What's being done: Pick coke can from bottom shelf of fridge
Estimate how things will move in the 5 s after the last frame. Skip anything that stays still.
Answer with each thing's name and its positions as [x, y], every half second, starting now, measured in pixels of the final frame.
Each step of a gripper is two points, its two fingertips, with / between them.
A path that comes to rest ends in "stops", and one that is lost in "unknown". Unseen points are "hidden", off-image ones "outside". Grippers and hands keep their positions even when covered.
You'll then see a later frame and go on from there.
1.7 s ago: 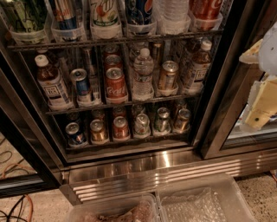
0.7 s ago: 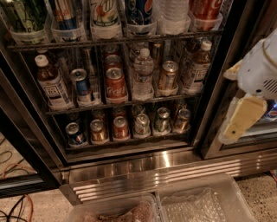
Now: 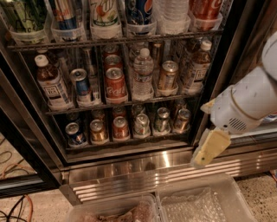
robot gripper with yellow fingers: [194, 166]/[201, 108] [177, 176]/[184, 121] [167, 180]/[176, 127] [160, 182]/[171, 131] [144, 186]/[161, 141] [131, 186]/[153, 145] [130, 184]/[153, 143] [129, 182]/[150, 141] [121, 182]/[145, 141] [113, 182]/[141, 142] [106, 181]/[138, 144]

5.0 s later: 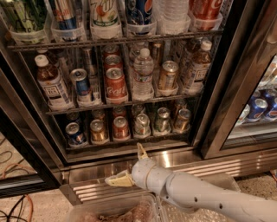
robot gripper with yellow fingers: [106, 181]/[138, 144] [102, 178]/[136, 142] [98, 175]/[133, 140] [95, 172]/[130, 138] [93, 169]/[130, 139] [91, 166]/[129, 139] [92, 163]/[131, 138] [94, 159]/[134, 136] [94, 155]/[134, 134] [97, 148]/[129, 132] [102, 146]/[133, 131]

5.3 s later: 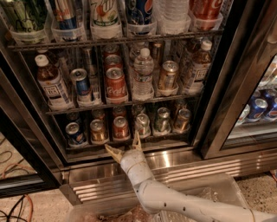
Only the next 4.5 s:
robot gripper with yellow fingers: [105, 145]/[137, 131] [108, 142]/[135, 129] [107, 140]/[134, 126] [105, 137]/[132, 124] [105, 134]/[132, 122] [107, 132]/[131, 121] [110, 130]/[131, 120] [111, 128]/[129, 121] [110, 129]/[128, 121] [109, 129]/[128, 121]

